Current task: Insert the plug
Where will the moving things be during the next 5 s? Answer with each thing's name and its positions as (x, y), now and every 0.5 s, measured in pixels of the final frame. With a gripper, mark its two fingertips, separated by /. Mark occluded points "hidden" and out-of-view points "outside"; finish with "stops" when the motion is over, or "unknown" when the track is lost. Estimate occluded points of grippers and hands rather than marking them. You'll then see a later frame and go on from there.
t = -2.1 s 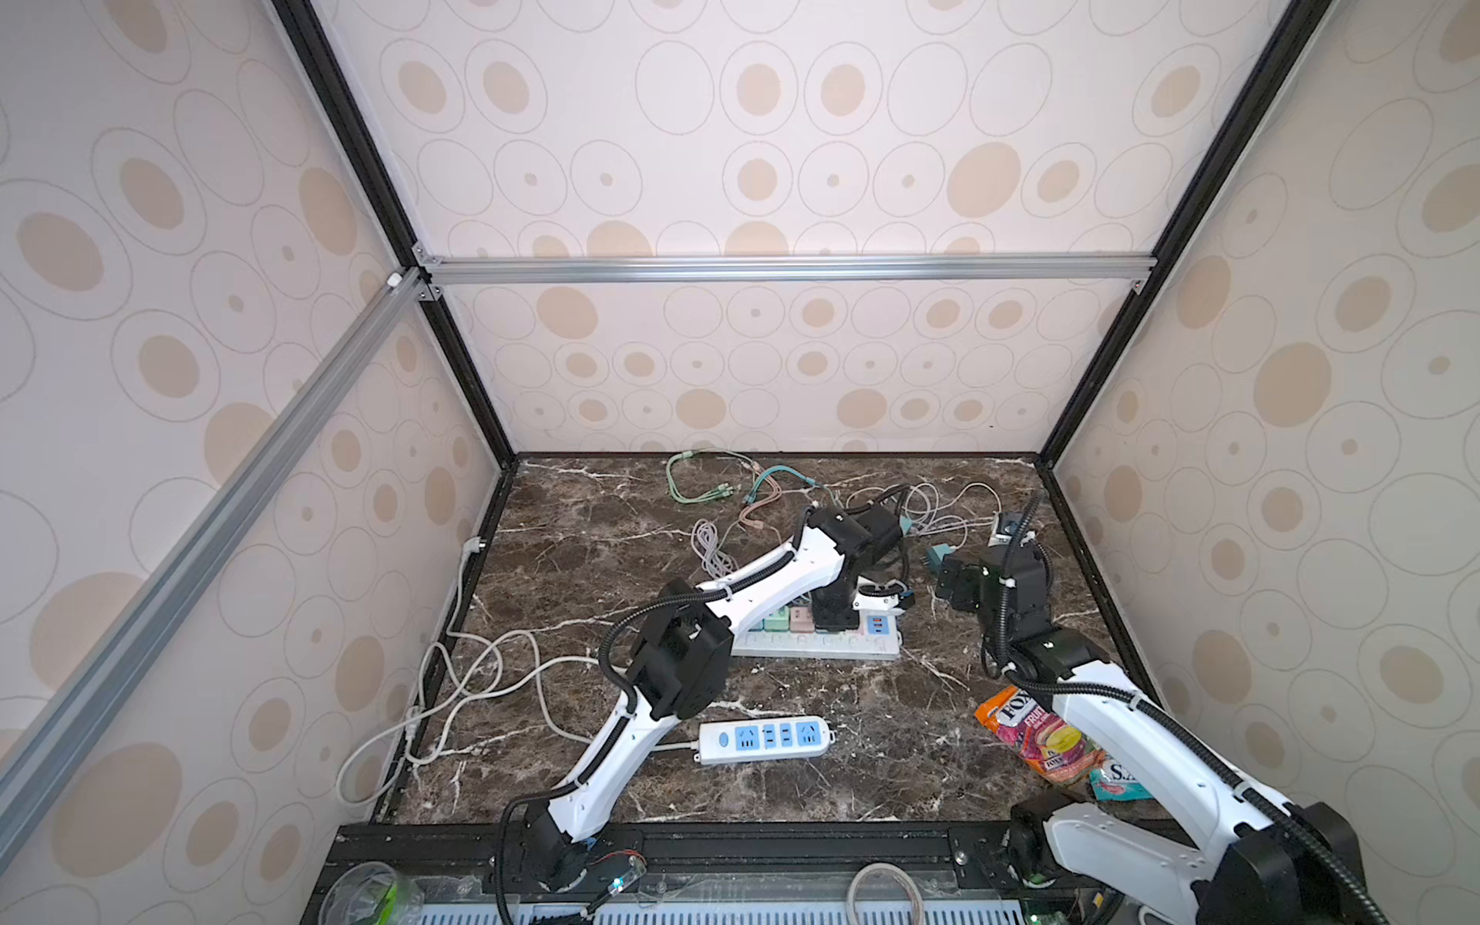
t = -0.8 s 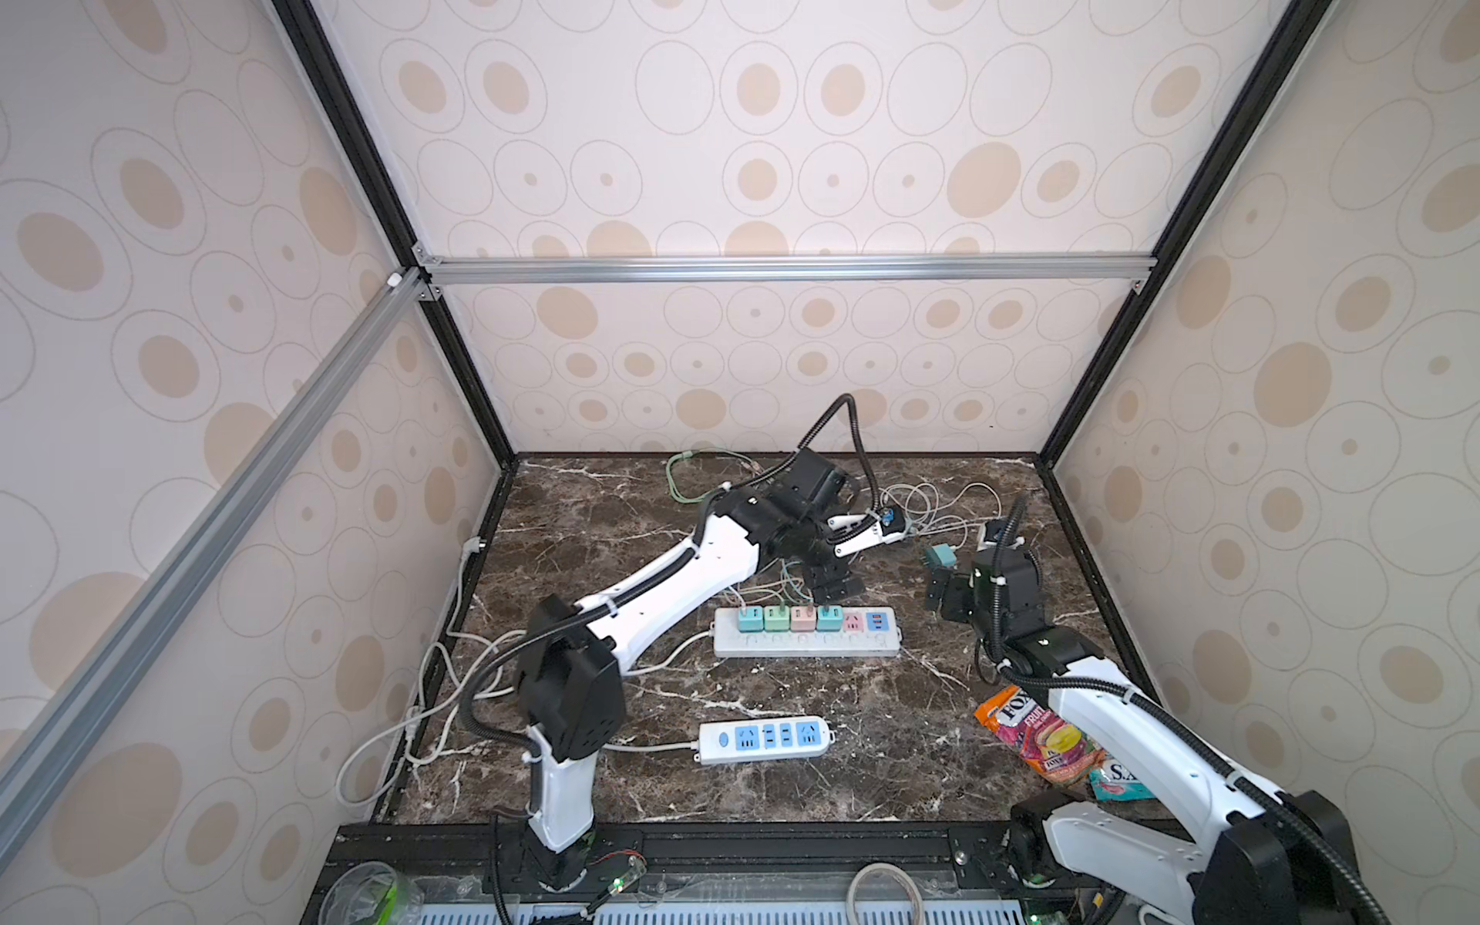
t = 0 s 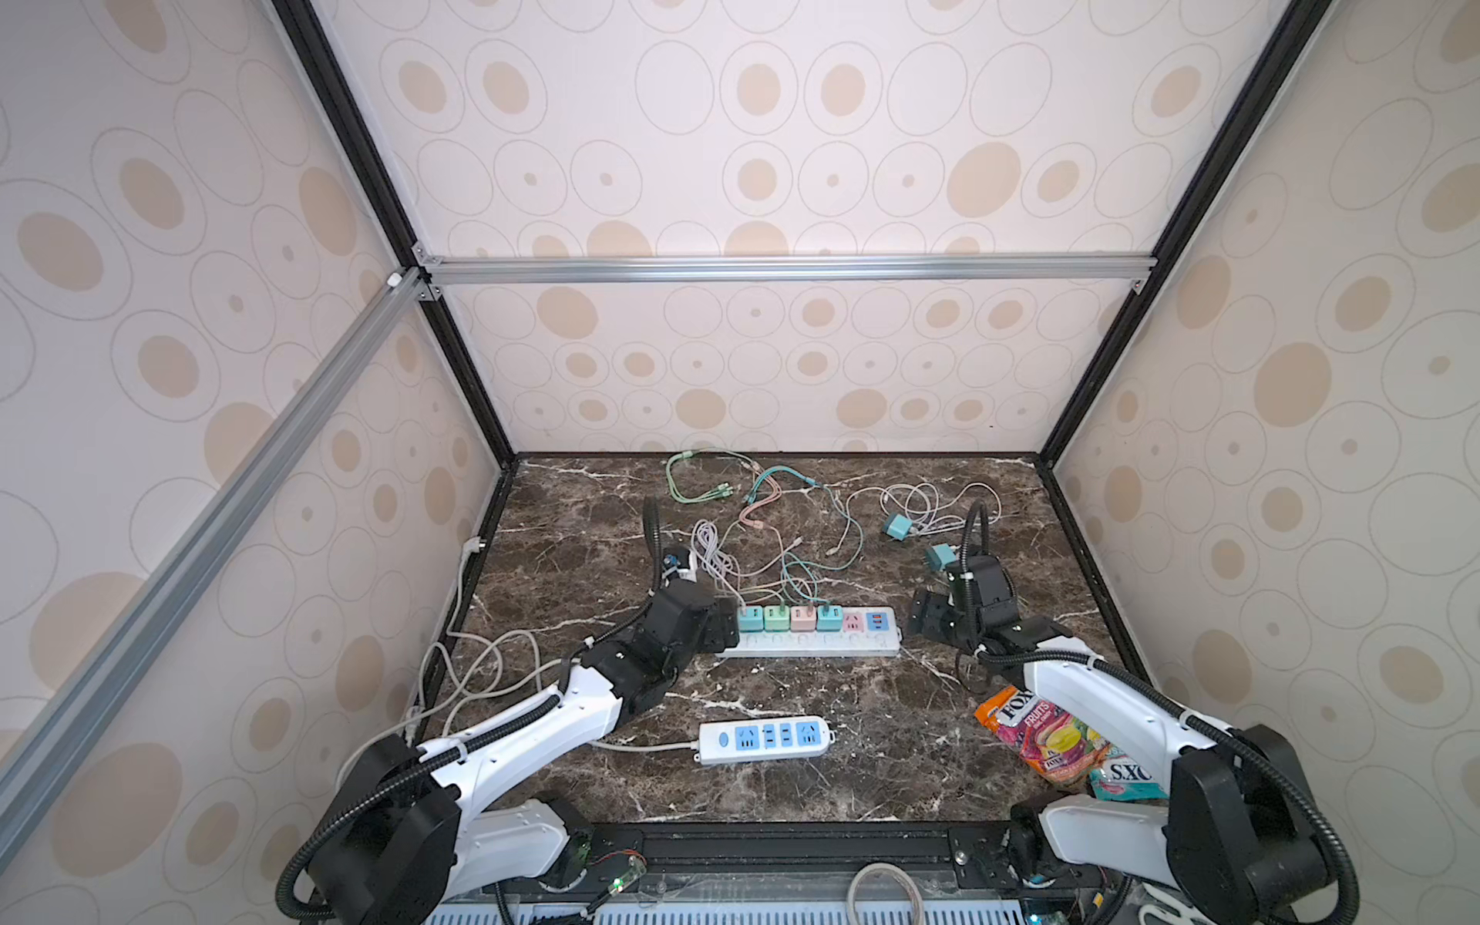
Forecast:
long white power strip with pastel chargers: (807, 631) (807, 631) (802, 627) (793, 607) (784, 588) (775, 569) stops
small white power strip with blue sockets: (763, 738) (763, 738) (763, 738) (763, 738) (763, 738) (763, 738) (763, 738) (764, 736) (766, 728) (769, 720) (784, 700)
left gripper: (724, 641)/(738, 620) (719, 659)/(728, 634) (717, 661)/(724, 641) (717, 641)/(723, 620) (717, 621)/(722, 599) (717, 601)/(721, 578) (700, 604)/(698, 577) (686, 606)/(679, 576) (681, 606)/(673, 577) stops
right gripper: (913, 624)/(920, 597) (895, 638)/(904, 613) (872, 641)/(881, 617) (862, 620)/(870, 597) (852, 599)/(859, 576) (842, 578)/(849, 555) (808, 659)/(832, 652) (781, 724)/(816, 729) (781, 727)/(804, 718) (780, 729)/(791, 707) (797, 716)/(802, 686)

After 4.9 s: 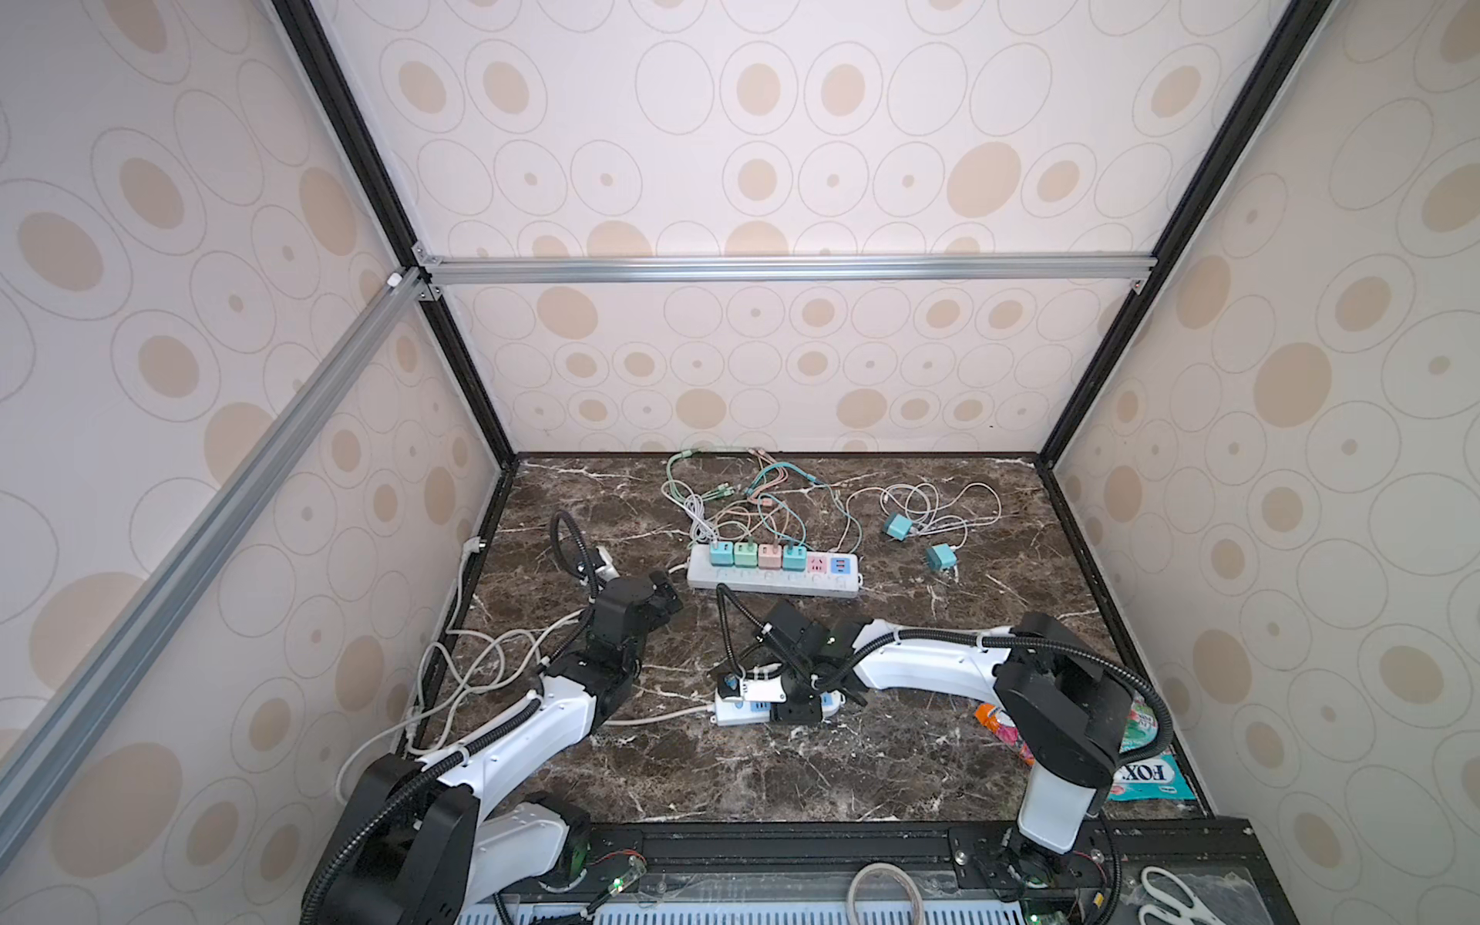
small white power strip with blue sockets: (777, 705) (813, 678) (829, 670) stops
left gripper: (673, 606)/(664, 578) (676, 606)/(667, 578) (681, 604)/(672, 576) (685, 602)/(676, 574) (697, 601)/(687, 572) (709, 600)/(700, 570) stops
right gripper: (791, 721)/(795, 691) (824, 695)/(829, 665) (838, 688)/(843, 658) (839, 691)/(844, 659) (836, 674)/(853, 669) (861, 625)/(880, 625) (917, 562)/(927, 542) (922, 552)/(950, 570) (921, 549)/(950, 571) (924, 552)/(947, 569) (933, 567)/(954, 580)

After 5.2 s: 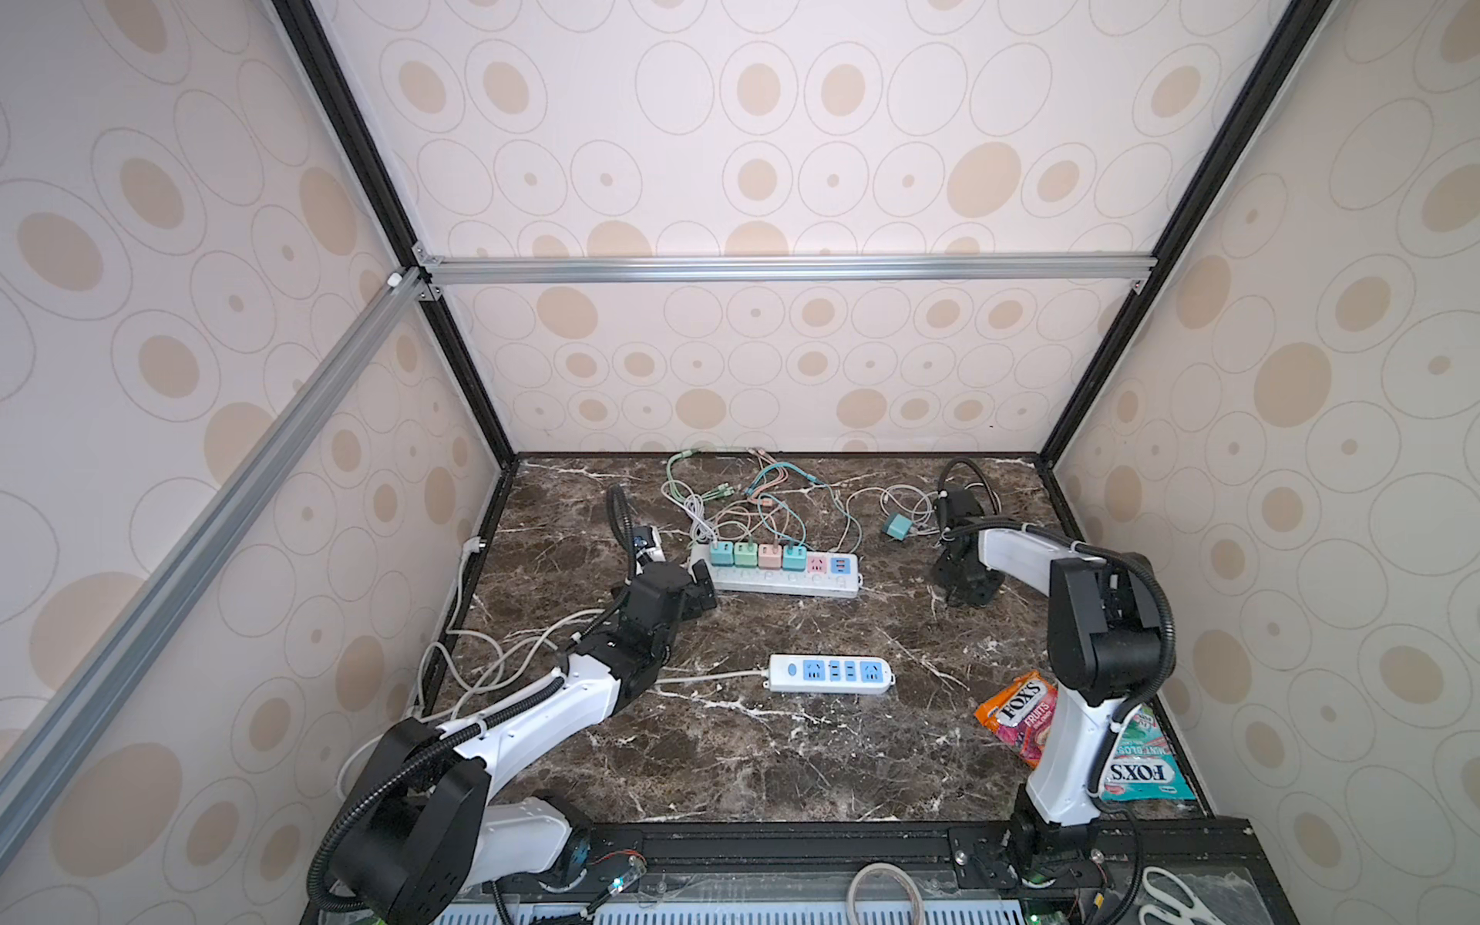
teal charger plug: hidden hidden hidden hidden (863, 552) (849, 558) (839, 553) (830, 543) (822, 524) (821, 520) (808, 517)
teal charger plug: (897, 527) (897, 527) (891, 529) (886, 532) hidden (863, 543) stops
left gripper: (712, 599)/(703, 567) (712, 599)/(703, 567) (729, 593)/(724, 560) (773, 587)/(780, 555) (823, 591)/(832, 564) (838, 586)/(841, 563) (836, 572)/(839, 554) (831, 558)/(836, 545) (825, 540)/(829, 529) (823, 536)/(828, 525) (810, 535)/(817, 521)
right gripper: (939, 576)/(960, 587) (962, 580)/(969, 567) (957, 563)/(965, 546) (908, 558)/(916, 544) (867, 562)/(874, 548) (856, 567)/(863, 553) (856, 575)/(864, 556) (865, 585)/(874, 557) (901, 574)/(912, 546) (859, 579)/(883, 555) (841, 592)/(863, 576)

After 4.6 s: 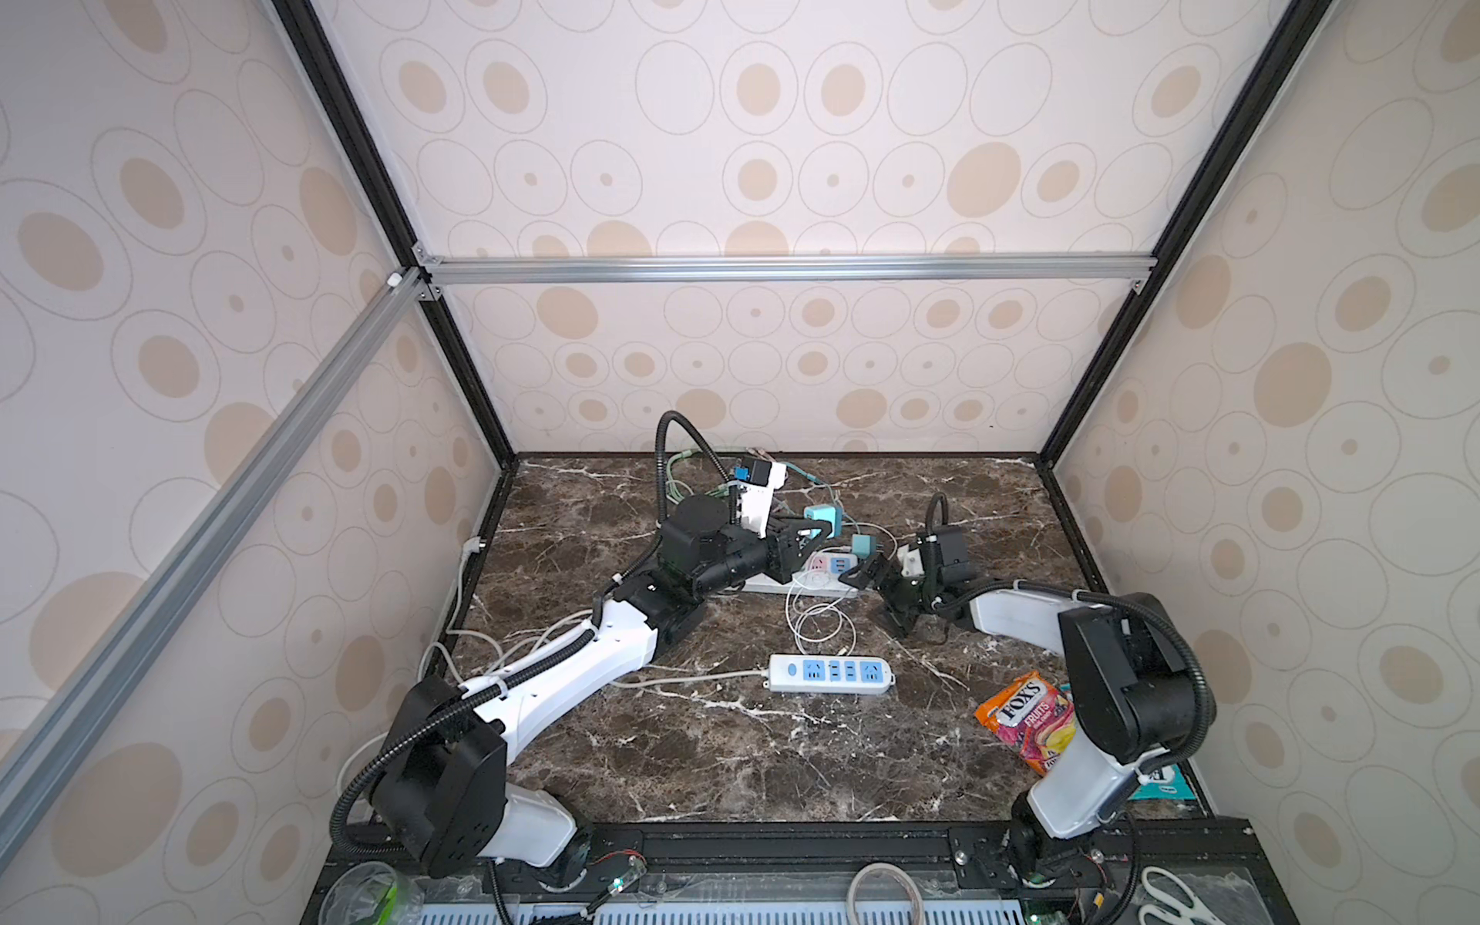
teal charger plug: (821, 520) (805, 516) (643, 483) (635, 499) (722, 568) (759, 600) (783, 628) (799, 644) (812, 657) hidden hidden
left gripper: (823, 536)/(828, 525) (807, 534)/(814, 520) (653, 499)/(640, 488) (645, 513)/(630, 505) (723, 584)/(716, 567) (753, 614)/(755, 595) (774, 639)/(783, 621) (791, 654)/(799, 637) (805, 668)/(811, 651) stops
right gripper: (846, 580)/(874, 557) (839, 594)/(860, 580) (945, 584)/(953, 565) (973, 586)/(984, 568) (980, 582)/(989, 566) (973, 580)/(986, 560) (959, 577)/(978, 551) (947, 580)/(967, 556) (929, 585)/(949, 561) (890, 594)/(904, 569) (890, 594)/(904, 569)

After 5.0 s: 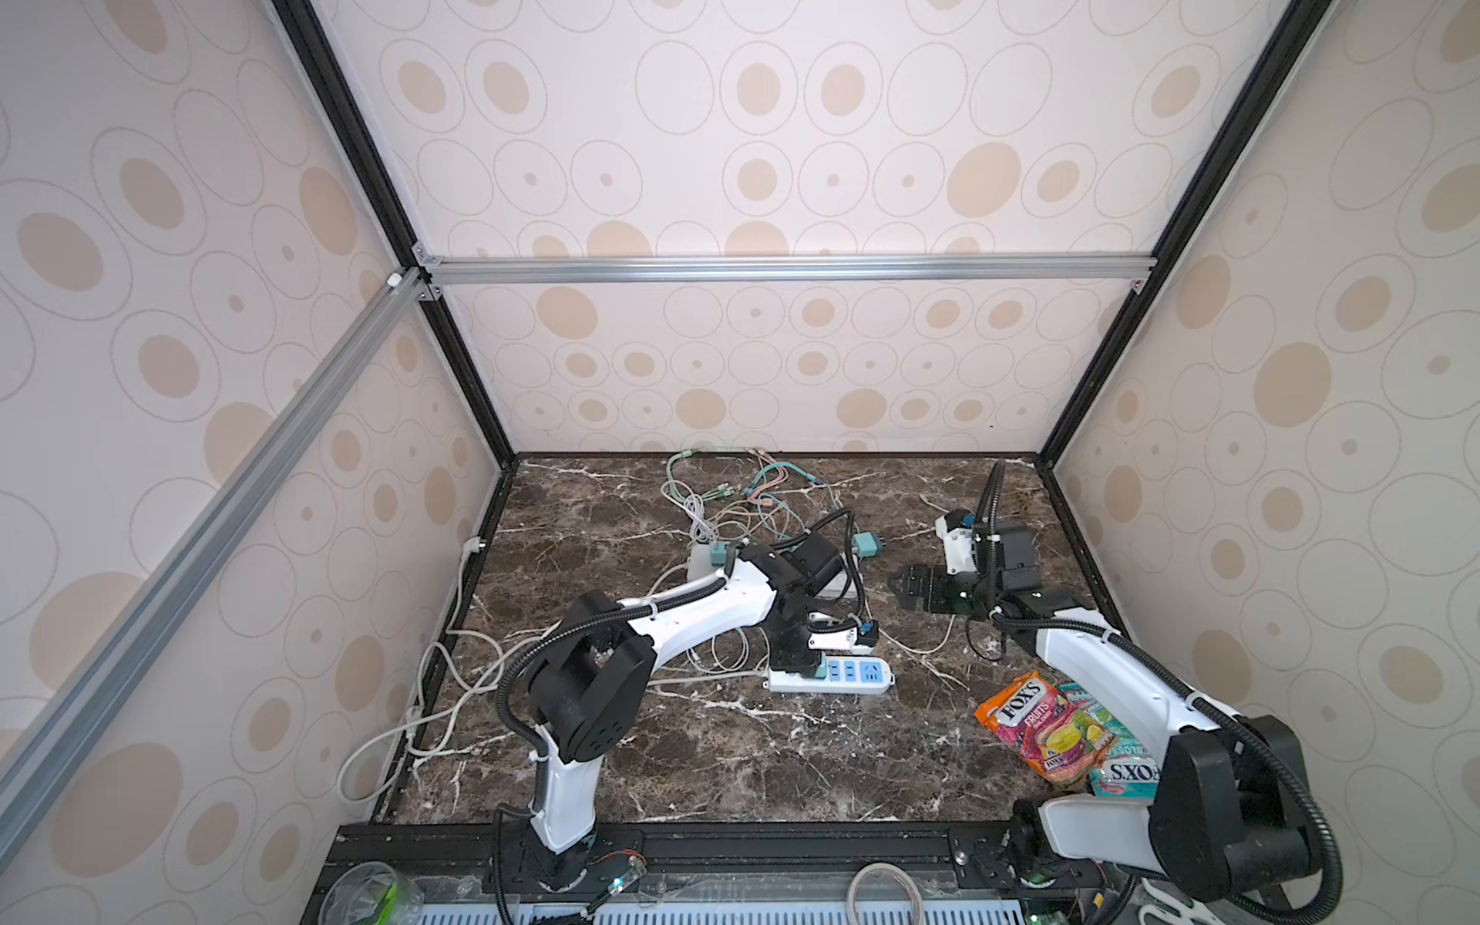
left gripper: (805, 673)/(809, 657) (807, 674)/(812, 658) (805, 678)/(810, 661) (794, 681)/(806, 667) (778, 668)/(801, 651) (763, 632)/(789, 599) (745, 610)/(772, 557) (738, 587)/(738, 548) stops
right gripper: (890, 594)/(904, 569) (890, 594)/(904, 569) (891, 594)/(905, 568) (894, 592)/(907, 565) (891, 580)/(900, 553) (883, 568)/(880, 539) stops

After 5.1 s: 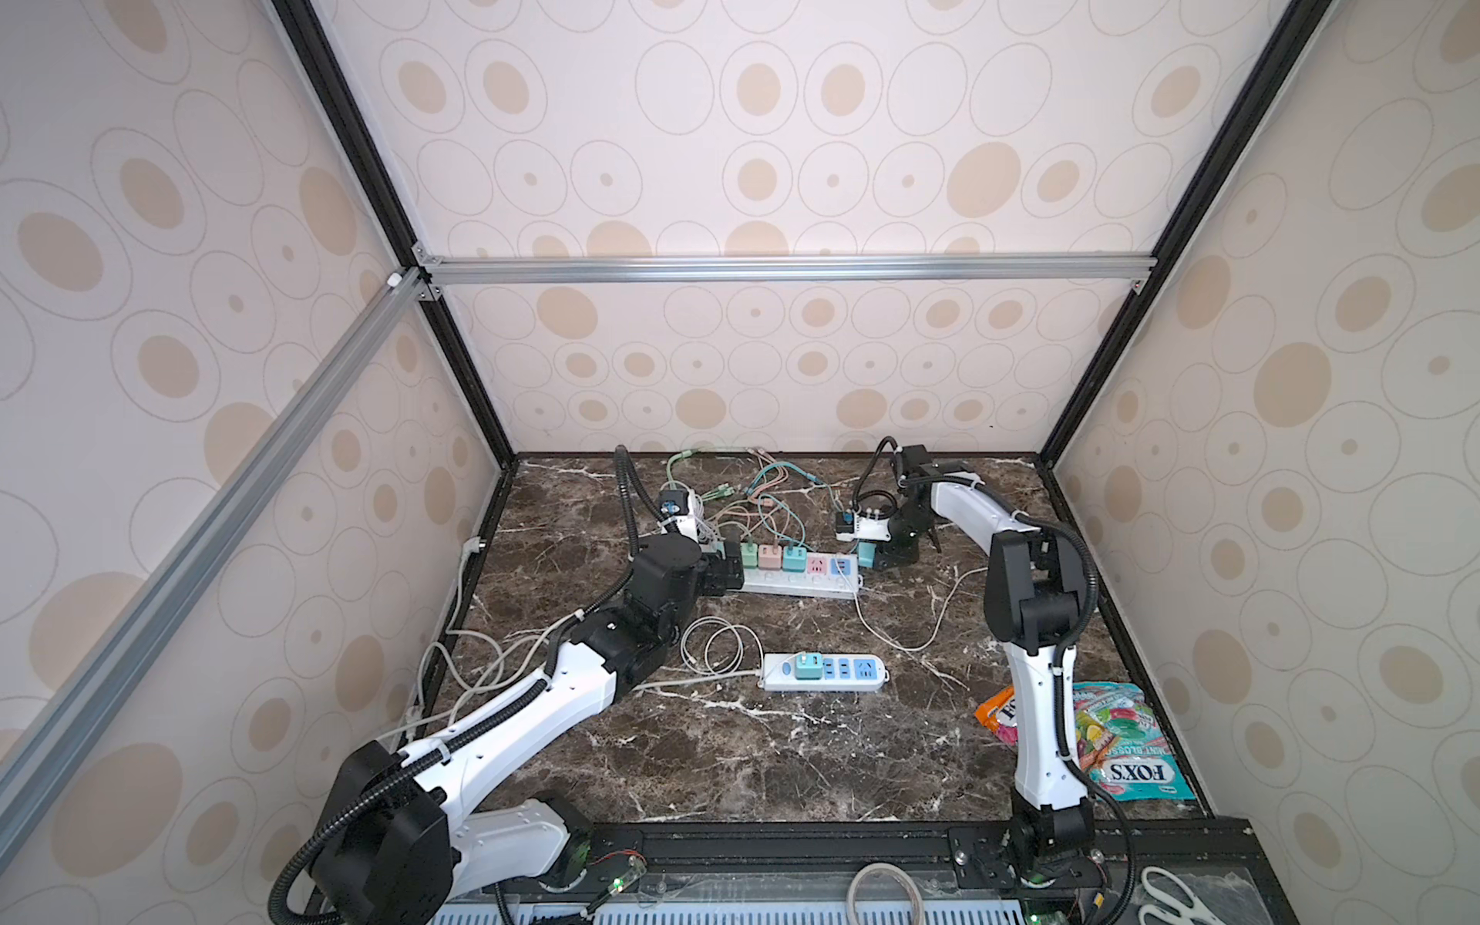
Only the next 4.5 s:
left gripper: (735, 583)/(735, 543) (766, 589)/(773, 548) (800, 590)/(813, 550) (826, 587)/(841, 552) (833, 587)/(849, 553) (832, 591)/(852, 558) (834, 588)/(850, 560) (839, 580)/(847, 560) stops
right gripper: (876, 562)/(874, 543) (879, 560)/(883, 545) (882, 557)/(889, 543) (875, 560)/(883, 546) (863, 567)/(872, 553) (851, 576)/(860, 562) (849, 578)/(858, 562) (849, 578)/(858, 562) (847, 586)/(860, 560) (873, 601)/(876, 572)

